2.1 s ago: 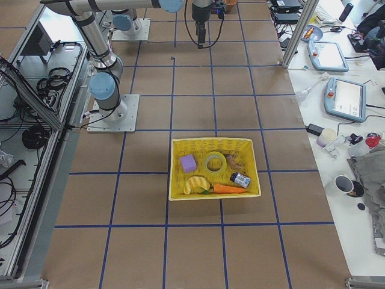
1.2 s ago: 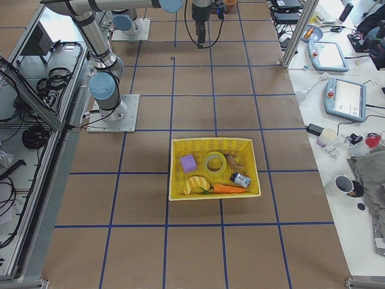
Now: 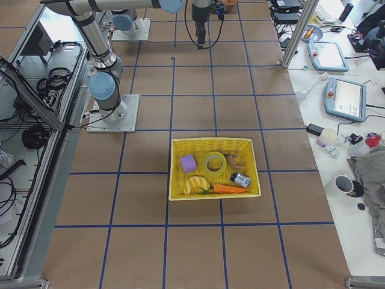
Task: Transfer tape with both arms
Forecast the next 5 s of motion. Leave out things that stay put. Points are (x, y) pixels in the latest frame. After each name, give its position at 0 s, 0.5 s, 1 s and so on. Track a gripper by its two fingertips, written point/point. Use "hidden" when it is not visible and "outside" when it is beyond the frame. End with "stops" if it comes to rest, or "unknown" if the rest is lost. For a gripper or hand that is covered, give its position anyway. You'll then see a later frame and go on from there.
robot's right gripper: (198, 38)/(200, 50) (198, 38)/(200, 50) (198, 38)/(200, 50) (198, 38)/(200, 50) (198, 38)/(200, 50) (198, 38)/(200, 50) (198, 39)/(200, 51) (198, 42)/(200, 52) (198, 39)/(200, 50) (198, 38)/(200, 50) (206, 44)/(206, 56)

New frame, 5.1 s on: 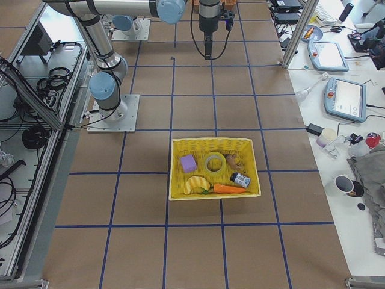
yellow tape roll: (215, 164) (215, 164) (215, 164) (215, 164) (215, 164) (215, 164) (219, 161) (223, 154) (226, 113) (227, 78) (216, 72)
robot's right gripper: (208, 48)/(208, 60) (220, 77)/(217, 91) (224, 122)/(220, 139) (227, 142)/(222, 159) (225, 148)/(220, 164) (224, 152)/(220, 166) (223, 158)/(222, 162) (225, 145)/(224, 148) (233, 99)/(232, 102) (233, 68)/(231, 70) (218, 56)/(216, 58)

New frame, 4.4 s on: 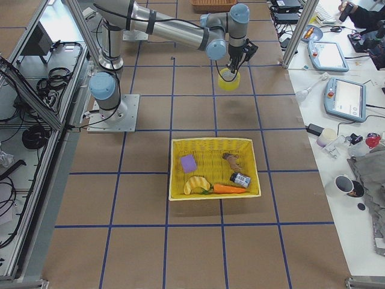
yellow tape roll: (229, 79) (218, 73) (206, 67) (195, 60) (196, 61) (196, 61) (196, 61) (196, 61) (196, 61) (196, 61) (198, 57)
robot's left gripper: outside outside outside outside outside outside outside/(203, 5) (199, 22)/(198, 30) (201, 34)/(200, 42) (200, 46)/(199, 54) (197, 52)/(196, 60)
robot's right gripper: (235, 71)/(233, 73) (220, 57)/(218, 59) (207, 53)/(205, 54) (202, 55)/(200, 57) (203, 52)/(198, 56) (215, 46)/(207, 54) (214, 46)/(211, 56) (207, 47)/(205, 58) (204, 43)/(202, 55) stops

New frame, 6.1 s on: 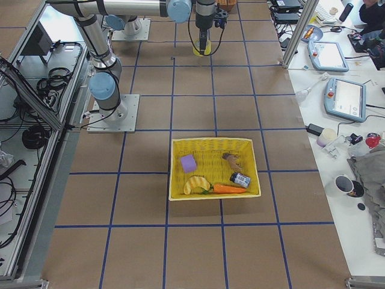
robot's left gripper: (201, 46)/(201, 48) (211, 14)/(211, 16) outside outside outside outside outside outside outside outside outside

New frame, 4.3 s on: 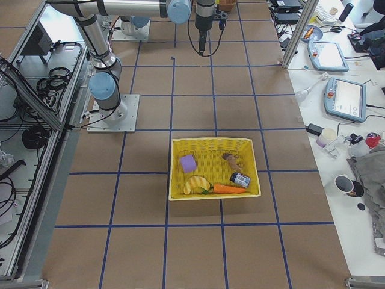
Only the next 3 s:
robot's left gripper: outside outside outside outside/(218, 6) (214, 2)/(214, 9) stops

